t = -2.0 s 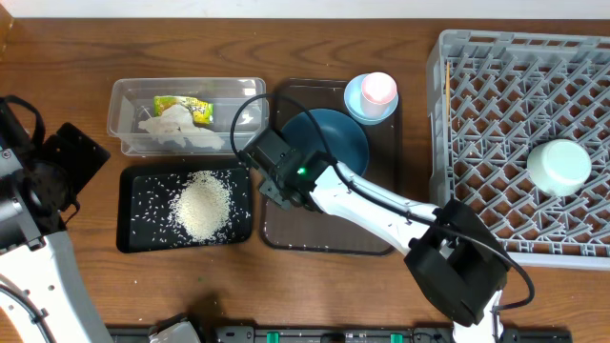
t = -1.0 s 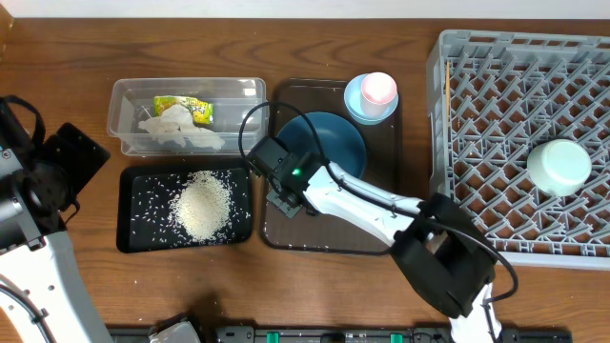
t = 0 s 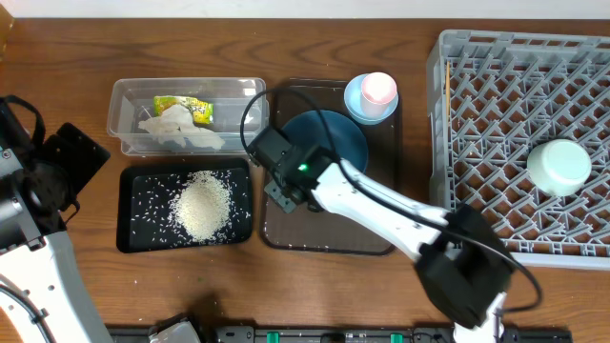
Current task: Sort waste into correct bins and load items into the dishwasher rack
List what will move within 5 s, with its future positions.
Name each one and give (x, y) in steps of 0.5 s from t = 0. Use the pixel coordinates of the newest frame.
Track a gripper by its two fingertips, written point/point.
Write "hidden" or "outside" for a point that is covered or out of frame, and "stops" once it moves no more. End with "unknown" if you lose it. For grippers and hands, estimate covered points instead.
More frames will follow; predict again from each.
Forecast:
dark blue plate: (323, 150) (316, 152) (308, 154) (378, 101) (475, 59) (526, 47) (522, 52) (516, 48) (512, 51) (515, 55) (522, 55)
robot's right gripper: (282, 193)/(297, 177) (291, 193)/(291, 193) (273, 183)/(273, 183) (331, 104)/(331, 104) (456, 44)/(456, 44) (530, 36)/(530, 36) (526, 49)/(526, 49) (525, 42)/(525, 42) (517, 43)/(517, 43) (519, 42)/(519, 42) (540, 43)/(540, 44)

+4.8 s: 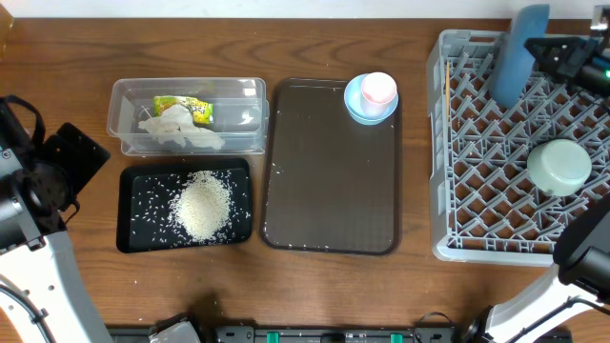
dark blue plate: (518, 55) (527, 55) (537, 81) (544, 102) stops
robot's right gripper: (530, 42)/(530, 42) (544, 47)/(544, 48) (572, 69)/(575, 76) (600, 87)/outside (603, 64)/outside (566, 93)/(575, 100) (567, 107)/(573, 112) (578, 112)/(583, 115) (585, 87)/(592, 92) (570, 109)/(570, 109) (577, 99)/(578, 100)

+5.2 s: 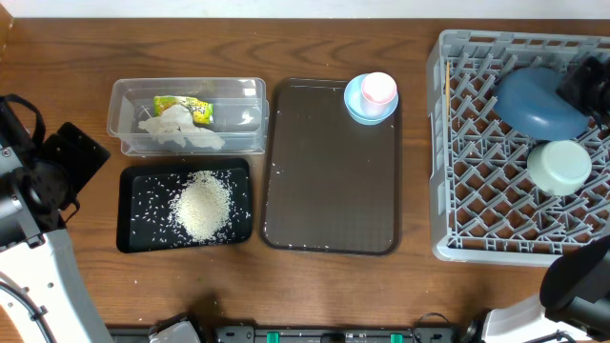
pink cup: (378, 92) hidden hidden hidden hidden hidden hidden hidden hidden hidden (534, 98)
robot's right gripper: (555, 77)/(560, 81) (386, 35)/(419, 33) (337, 68)/(362, 61) (348, 85)/(371, 78) (357, 96)/(372, 92) (365, 98)/(374, 96) (365, 100)/(375, 96) (366, 104)/(375, 101) (370, 99)/(370, 99) (439, 53)/(439, 53) (540, 89)/(540, 89)

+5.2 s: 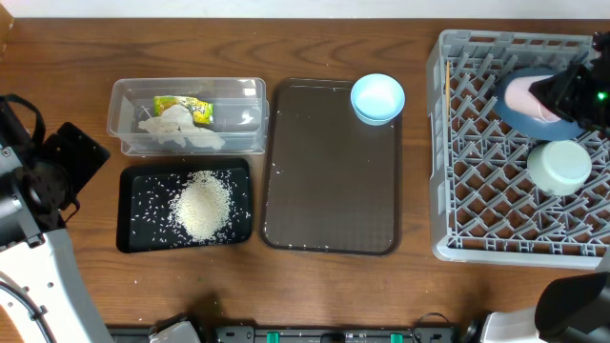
pink cup: (534, 98) (508, 122) (484, 145) (475, 154) (474, 150) (474, 148) (487, 146) (512, 142) (514, 158) (510, 173) (510, 173)
robot's right gripper: (530, 88)/(530, 88) (507, 110)/(507, 110) (483, 142)/(483, 142) (476, 149)/(476, 149) (474, 145)/(474, 145) (475, 147)/(477, 149) (477, 149)/(482, 154) (482, 164)/(490, 171) (503, 161)/(514, 170) (527, 142)/(534, 147) (488, 138)/(491, 140)

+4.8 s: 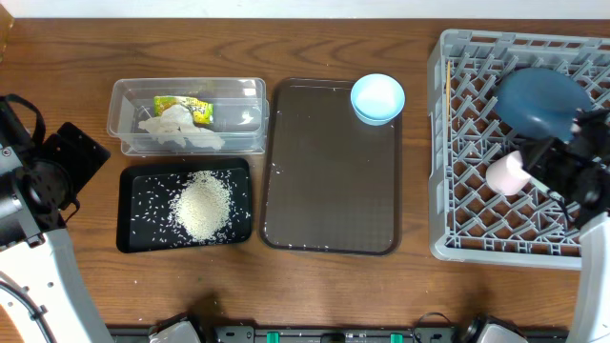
robot's right gripper: (520, 145)/(524, 148) (447, 140)/(462, 144) (441, 155)/(455, 159) (441, 166)/(451, 169) (441, 173)/(447, 174) (443, 174)/(443, 174) (441, 176)/(447, 176) (440, 161)/(459, 163) (399, 61)/(445, 52) (327, 103)/(366, 81) (334, 108)/(369, 86)

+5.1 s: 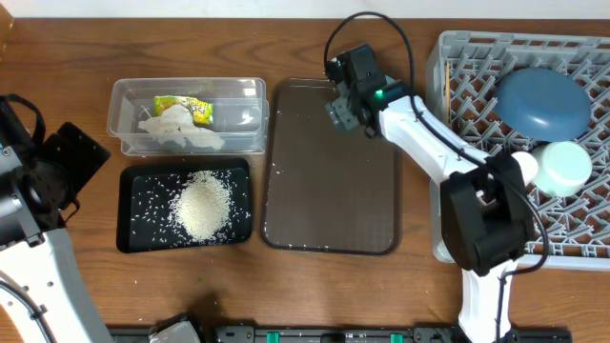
light blue bowl: (377, 99) (377, 101) (376, 102) (376, 104) (378, 98) (421, 59) (564, 77) hidden hidden (608, 136) (608, 135)
robot's right gripper: (337, 111)/(366, 93) (346, 114)/(360, 107) (347, 115)/(359, 110) (351, 119)/(356, 117) (355, 108)/(355, 108) (402, 62)/(402, 62) (566, 62)/(566, 62) outside outside outside outside

